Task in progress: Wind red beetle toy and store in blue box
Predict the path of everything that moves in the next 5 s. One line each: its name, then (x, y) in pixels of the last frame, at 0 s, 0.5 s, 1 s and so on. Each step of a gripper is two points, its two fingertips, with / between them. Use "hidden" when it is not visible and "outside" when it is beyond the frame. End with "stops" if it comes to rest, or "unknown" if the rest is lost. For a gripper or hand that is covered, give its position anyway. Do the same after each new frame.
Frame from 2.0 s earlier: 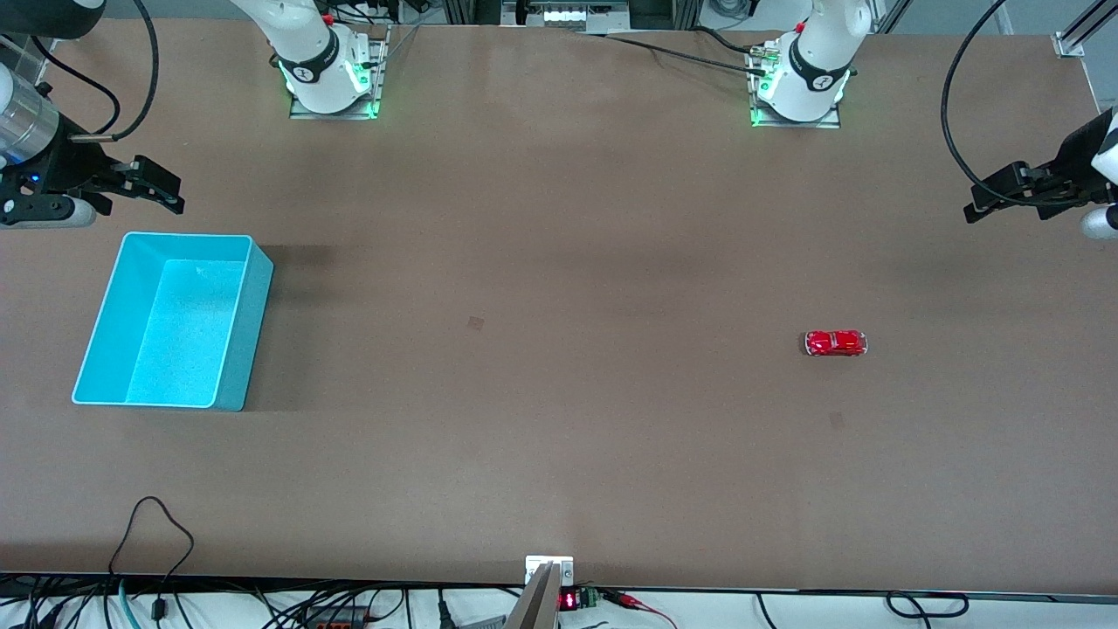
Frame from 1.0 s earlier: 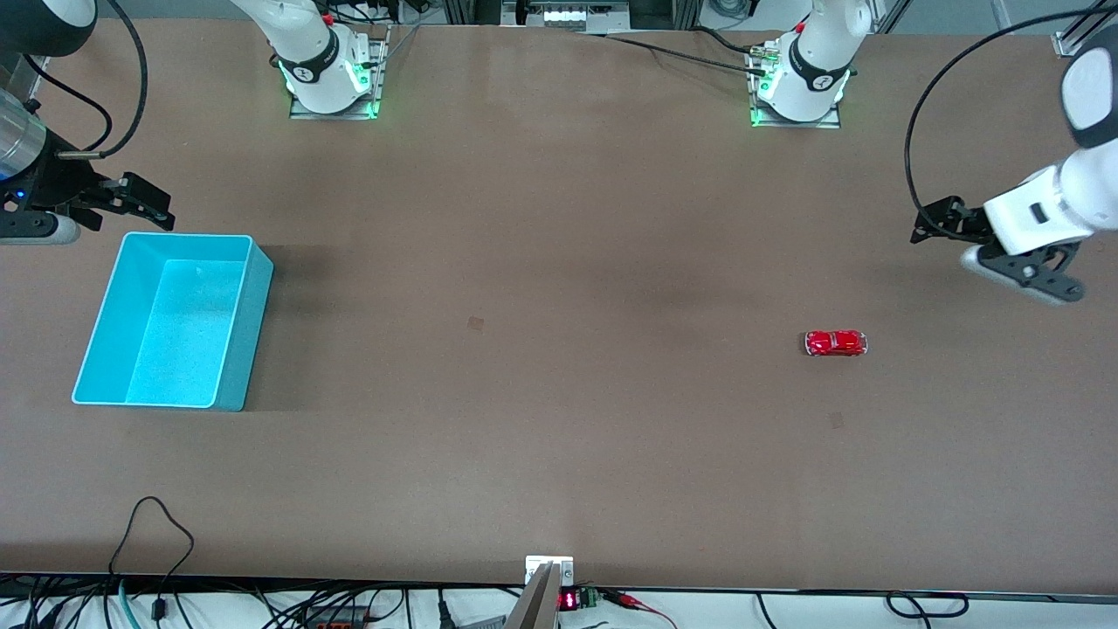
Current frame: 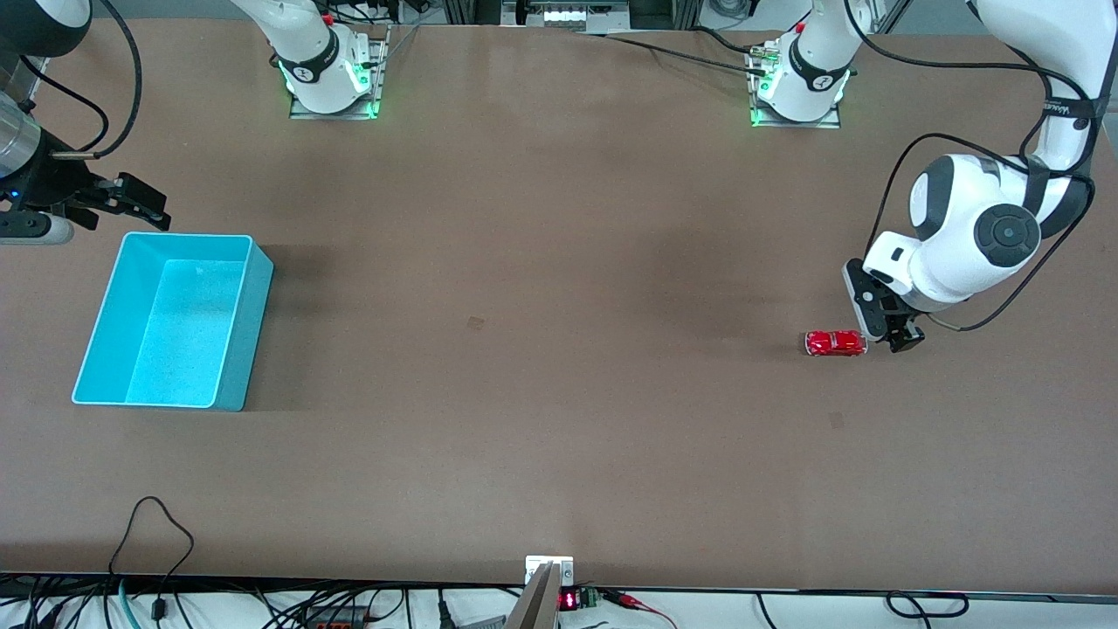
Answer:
red beetle toy car: (835, 344) (835, 344) (835, 344) (835, 342) (835, 340) (835, 339) (835, 338) (835, 337) (854, 336) (887, 334) (921, 331)
robot's left gripper: (863, 293)/(879, 339) (850, 304)/(863, 349) (844, 308)/(854, 352) (840, 314)/(849, 355) (839, 321)/(846, 351) (840, 327)/(844, 347) (840, 327)/(843, 347) (840, 327)/(843, 347) (848, 327)/(852, 347) (893, 324)/(897, 344) (934, 321)/(938, 342)
robot's right gripper: (98, 224)/(164, 225) (97, 224)/(163, 225) (98, 224)/(163, 225) (99, 224)/(164, 225) (147, 249)/(207, 248) stops

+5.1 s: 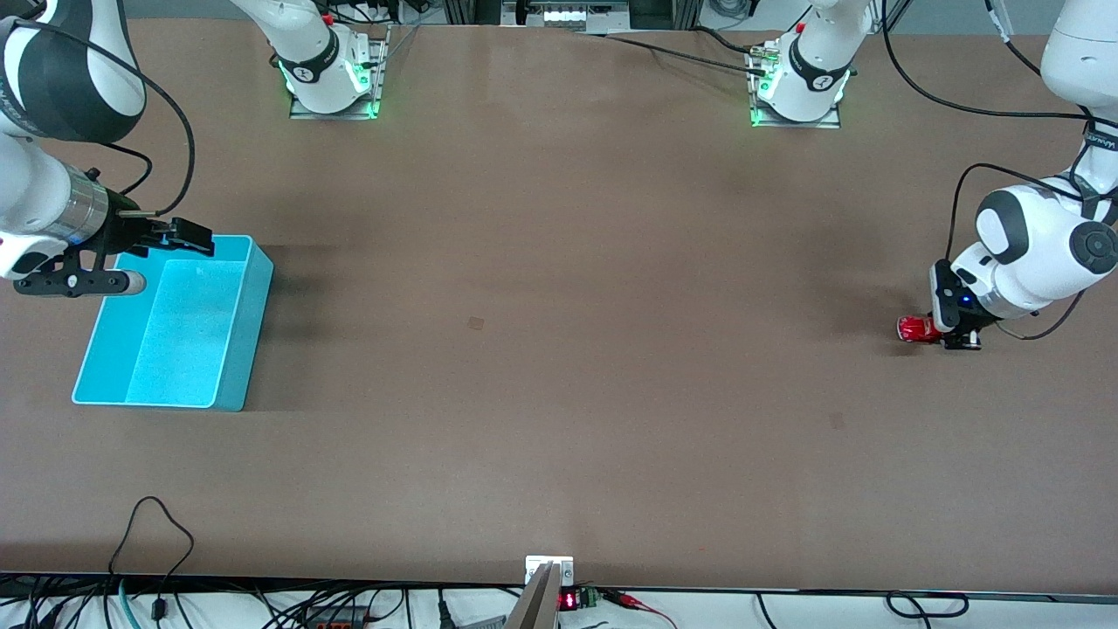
red beetle toy car: (928, 330) (850, 325) (645, 315) (387, 301) (303, 293) stops
robot's left gripper: (933, 318)/(936, 341) (914, 307)/(909, 352) (918, 311)/(913, 358) (906, 318)/(930, 365) (927, 342)/(982, 370) (967, 332)/(1030, 330) (974, 284)/(1040, 280) (977, 268)/(1042, 263) (974, 251)/(1038, 247) stops
robot's right gripper: (149, 251)/(208, 250) (147, 251)/(207, 250) (147, 250)/(206, 250) (145, 250)/(205, 250) (144, 251)/(203, 251) (152, 255)/(210, 255) (202, 263)/(252, 262) (229, 264)/(275, 247) (250, 287)/(282, 251) (287, 296)/(307, 256) (303, 305)/(317, 266)

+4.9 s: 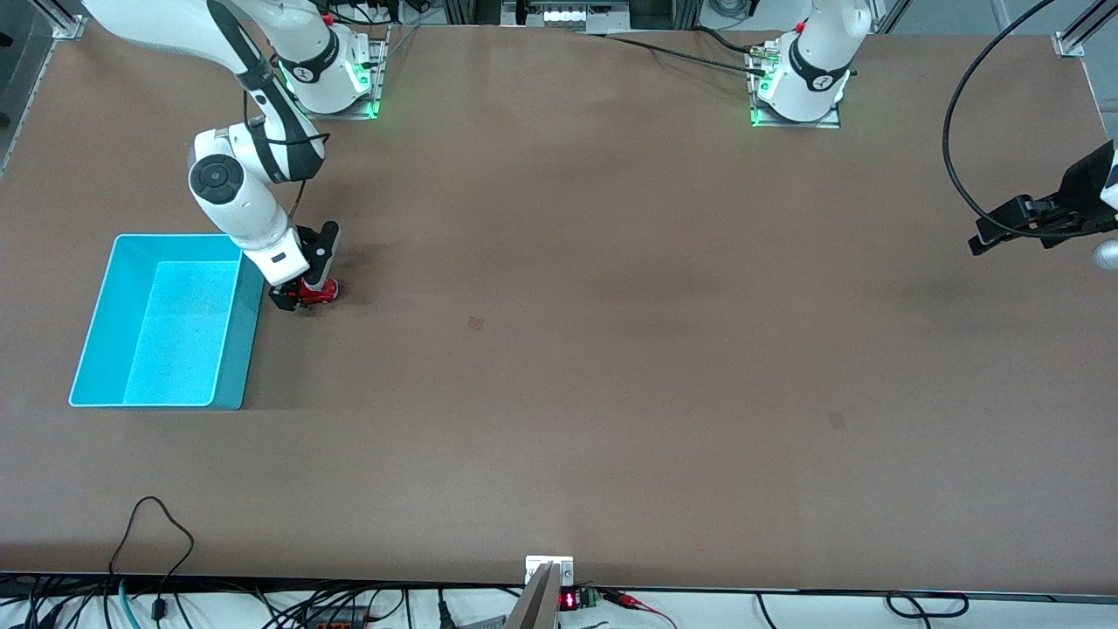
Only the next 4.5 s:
red beetle toy car: (309, 292) (309, 292) (297, 300) (265, 292) (211, 283) (175, 285) (192, 285) (201, 285) stops
robot's right gripper: (302, 305)/(317, 265) (307, 300)/(314, 281) (291, 309)/(302, 291) (256, 299)/(276, 284) (195, 283)/(220, 276) (160, 287)/(184, 286) (179, 284)/(201, 285) (152, 288)/(197, 290) (83, 281)/(143, 278) (69, 263)/(134, 255)

